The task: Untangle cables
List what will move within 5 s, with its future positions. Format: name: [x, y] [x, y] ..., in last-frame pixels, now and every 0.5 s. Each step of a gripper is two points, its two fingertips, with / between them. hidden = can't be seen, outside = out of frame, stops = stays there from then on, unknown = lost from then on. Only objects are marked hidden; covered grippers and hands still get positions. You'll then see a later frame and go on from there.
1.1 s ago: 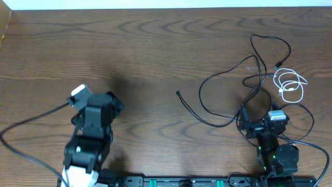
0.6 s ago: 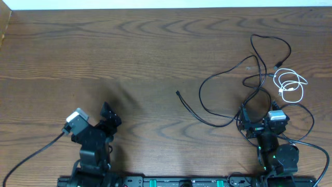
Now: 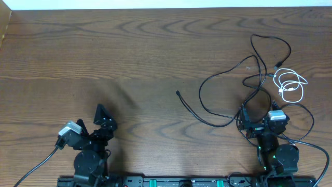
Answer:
robot's left gripper: [81, 119]/[100, 105] [69, 107]/[86, 97] [83, 109]/[100, 98] [89, 112]/[106, 100] stops

